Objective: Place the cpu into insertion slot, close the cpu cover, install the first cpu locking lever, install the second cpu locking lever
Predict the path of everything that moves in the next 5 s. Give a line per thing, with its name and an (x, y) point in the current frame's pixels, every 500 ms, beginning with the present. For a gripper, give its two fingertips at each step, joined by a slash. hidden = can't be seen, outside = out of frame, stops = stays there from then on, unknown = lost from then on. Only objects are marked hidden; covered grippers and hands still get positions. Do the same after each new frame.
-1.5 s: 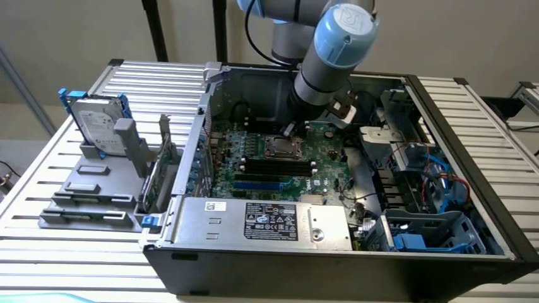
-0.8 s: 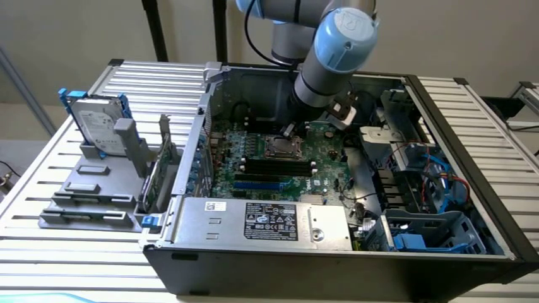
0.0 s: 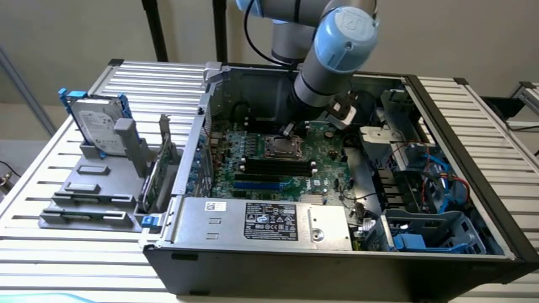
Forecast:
gripper: (287, 134)/(287, 134) (282, 133)/(282, 133) (280, 132)/(281, 132) (280, 132)/(281, 132) (280, 132)/(281, 132) (280, 132)/(281, 132) (281, 134)/(281, 134) (282, 137)/(282, 137) (281, 138)/(281, 138) (278, 139)/(278, 138) (275, 139)/(275, 139)

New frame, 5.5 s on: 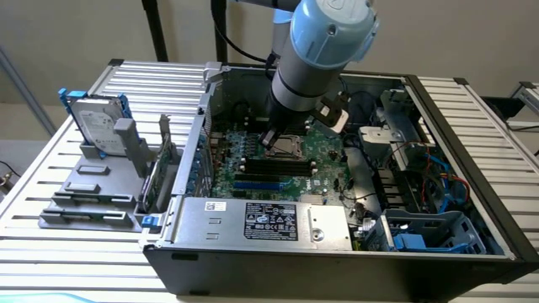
gripper: (272, 140)/(272, 140) (271, 142)/(272, 142) (270, 145)/(271, 145) (270, 147)/(270, 146) (268, 147)/(268, 147) (266, 149)/(266, 149) (264, 151)/(264, 150) (263, 152)/(263, 152) stops

